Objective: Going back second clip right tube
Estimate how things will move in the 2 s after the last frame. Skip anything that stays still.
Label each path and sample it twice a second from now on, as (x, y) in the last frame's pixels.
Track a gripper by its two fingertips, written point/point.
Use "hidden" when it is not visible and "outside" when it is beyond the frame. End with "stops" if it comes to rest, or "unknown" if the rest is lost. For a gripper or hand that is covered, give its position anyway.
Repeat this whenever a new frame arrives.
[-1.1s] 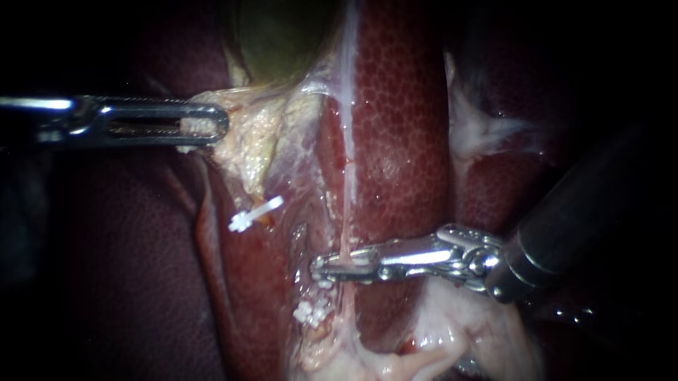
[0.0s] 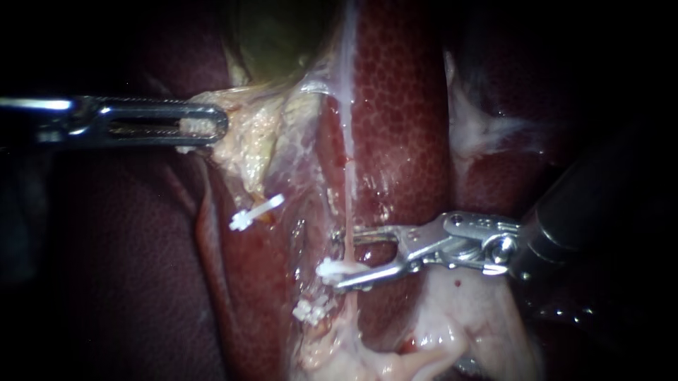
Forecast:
pale duct tissue with white clip: (244, 150) (244, 150) (244, 150) (272, 164) (287, 170)
left gripper: (227, 120)/(226, 128) (226, 120)/(225, 128) (229, 121)/(228, 129) (262, 142)/(260, 150) (286, 153)/(284, 162)
right gripper: (340, 237)/(336, 286) (368, 216)/(368, 267) (399, 189)/(405, 252) stops

